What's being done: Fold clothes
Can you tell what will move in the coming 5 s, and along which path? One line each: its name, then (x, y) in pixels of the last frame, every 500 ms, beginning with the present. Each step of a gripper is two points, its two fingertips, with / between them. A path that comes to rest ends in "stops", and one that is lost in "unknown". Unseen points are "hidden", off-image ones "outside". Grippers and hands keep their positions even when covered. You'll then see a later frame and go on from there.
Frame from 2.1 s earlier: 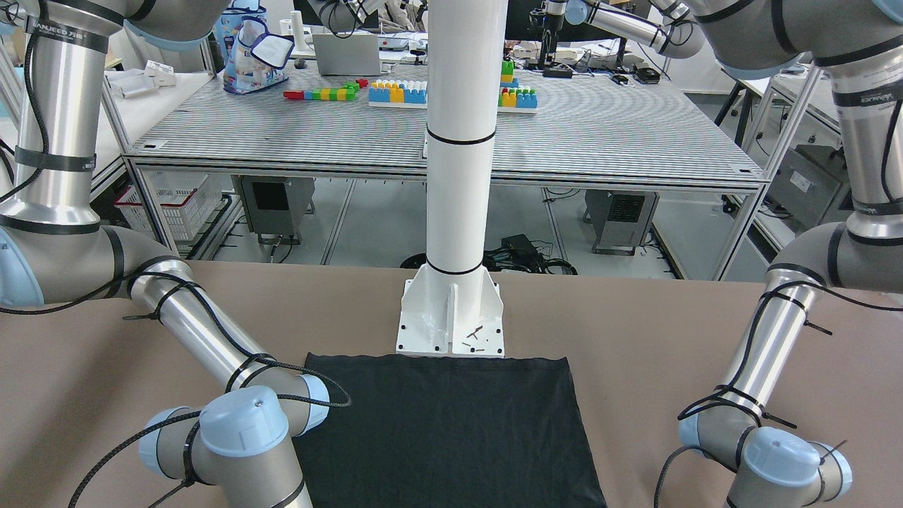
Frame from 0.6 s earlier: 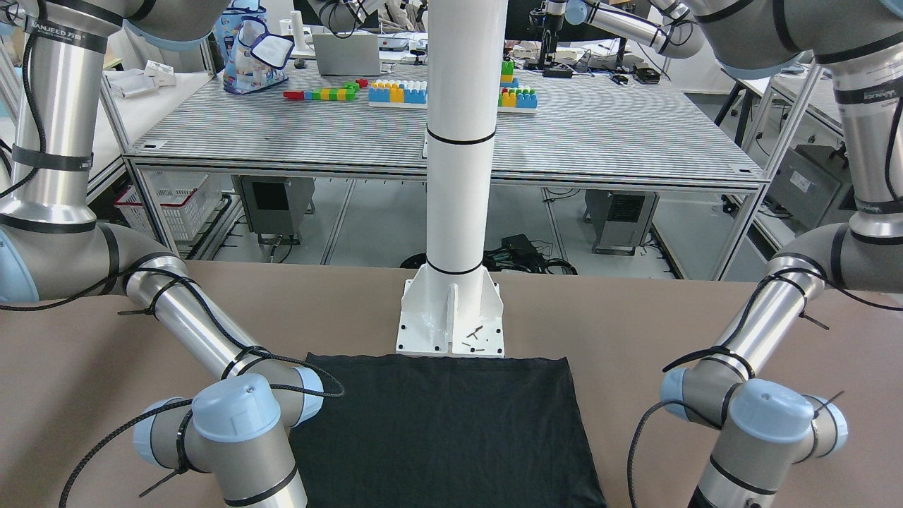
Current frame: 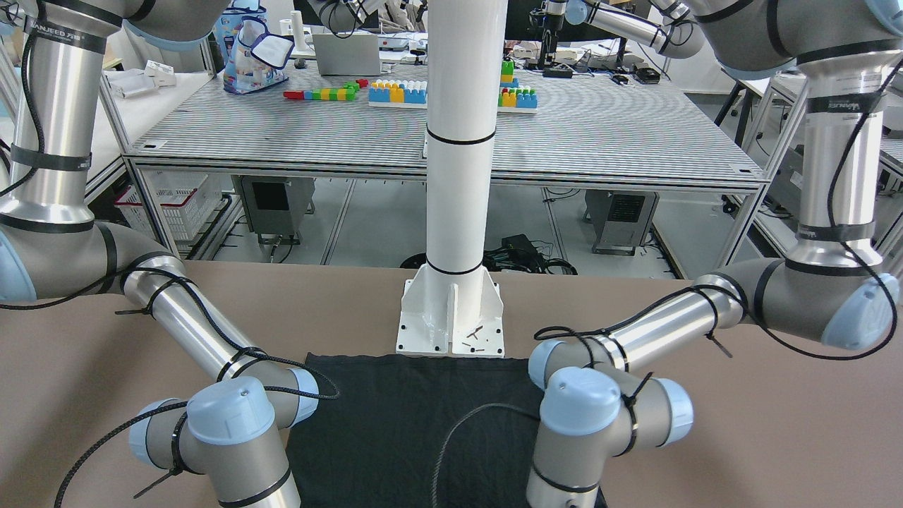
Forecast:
left gripper: outside outside outside outside (278, 450)/(223, 461) (284, 415)/(238, 425) (290, 379)/(254, 389) (300, 372)/(274, 380) (310, 366)/(294, 371) (320, 359)/(314, 362) (325, 354)/(320, 357)
right gripper: outside outside outside outside (567, 467)/(612, 487) (559, 422)/(600, 441) (550, 378)/(588, 395) (551, 375)/(589, 392) (551, 372)/(589, 389) (552, 368)/(590, 387) (549, 364)/(586, 378)

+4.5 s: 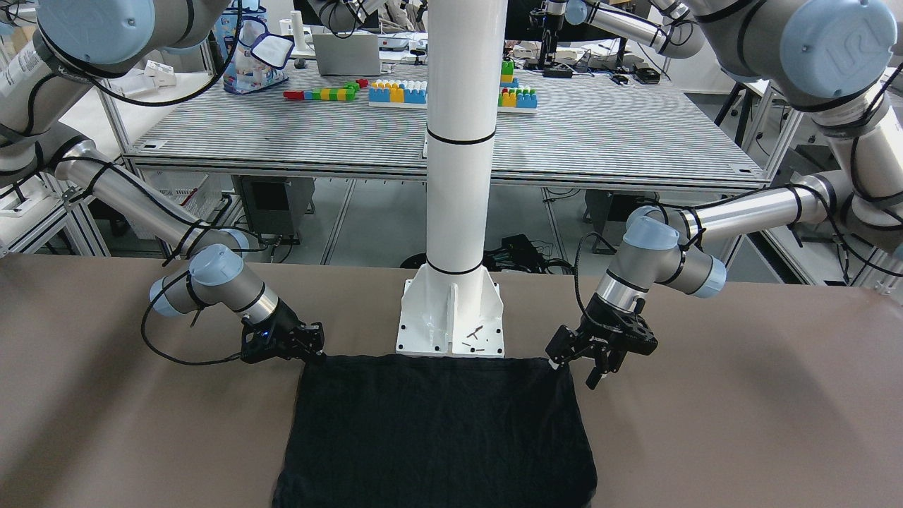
black T-shirt: (437, 435) (438, 435) (438, 435) (439, 435) (439, 435) (439, 435) (438, 434) (437, 433) (435, 424) (432, 403) (428, 387)
left gripper: (320, 358)/(315, 361) (325, 354)/(320, 357) (330, 350)/(325, 353) (333, 347)/(329, 350) (334, 347)/(330, 350) (334, 347)/(330, 350) (335, 344)/(331, 347) (339, 335)/(335, 338) (335, 316)/(331, 319) (317, 284)/(314, 288) (299, 265)/(297, 269)
right gripper: (552, 368)/(590, 387) (549, 363)/(586, 378) (546, 359)/(582, 369) (545, 357)/(581, 365) (547, 361)/(583, 368) (558, 360)/(575, 363) (564, 357)/(568, 359) (557, 352)/(561, 354) (557, 336)/(561, 339) (568, 304)/(570, 308) (575, 279)/(577, 284)

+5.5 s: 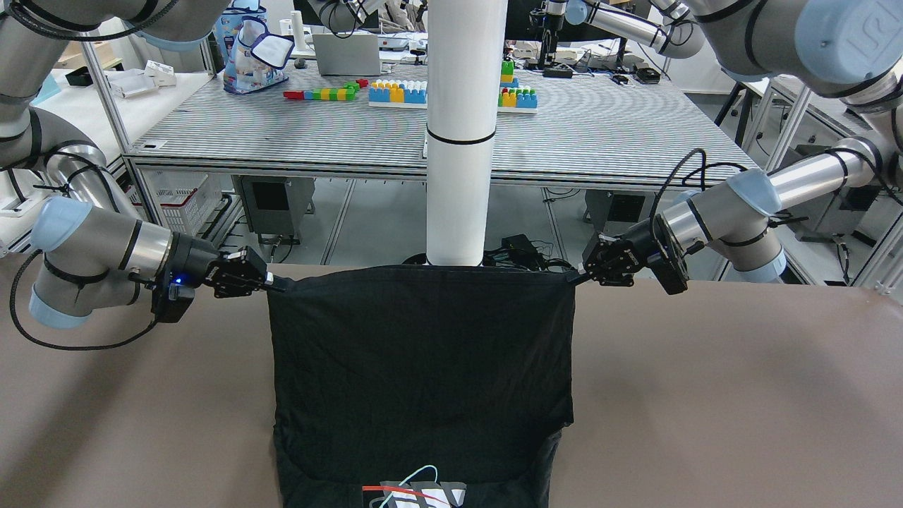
black T-shirt: (420, 385) (420, 411) (420, 436) (420, 462) (425, 471) (427, 475) (428, 478) stops
left gripper: (282, 285)/(279, 291) (273, 337)/(269, 343) (264, 389)/(259, 395) (255, 441)/(249, 447) (250, 487)/(243, 492) outside outside outside outside outside outside
right gripper: (573, 279)/(574, 284) (580, 333)/(582, 337) (587, 386)/(591, 390) (593, 439)/(599, 444) (608, 493)/(614, 494) outside outside outside outside outside outside

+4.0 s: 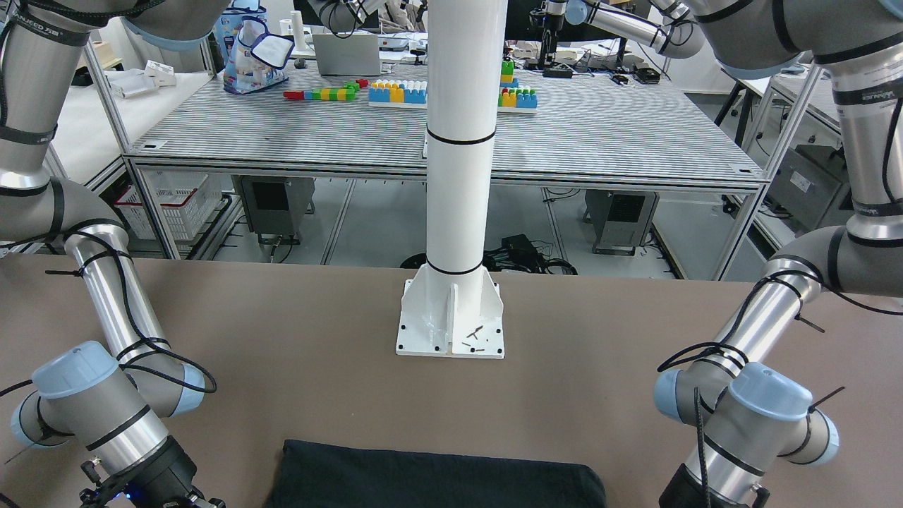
left gripper: outside outside outside outside outside outside outside outside outside (303, 450)/(286, 458) (315, 435)/(302, 442)

